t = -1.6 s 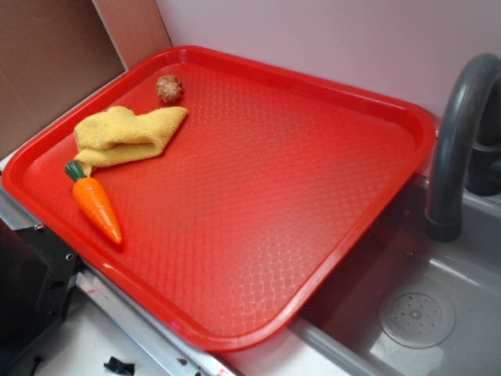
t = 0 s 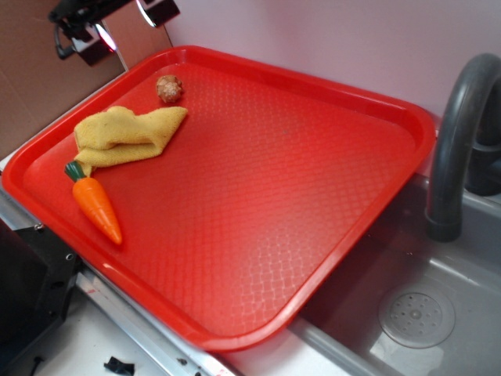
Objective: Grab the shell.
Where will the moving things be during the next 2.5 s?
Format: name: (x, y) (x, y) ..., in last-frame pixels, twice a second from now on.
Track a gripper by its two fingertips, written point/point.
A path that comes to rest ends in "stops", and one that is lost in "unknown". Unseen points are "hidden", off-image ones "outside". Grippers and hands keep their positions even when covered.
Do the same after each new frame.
brown seashell: (169, 89) (169, 89) (168, 89) (165, 80) (153, 35) hidden
robot's right gripper: (113, 50)/(163, 18) (148, 81)/(192, 57) (151, 95)/(194, 76) (153, 96)/(187, 81) (148, 38)/(189, 29) outside

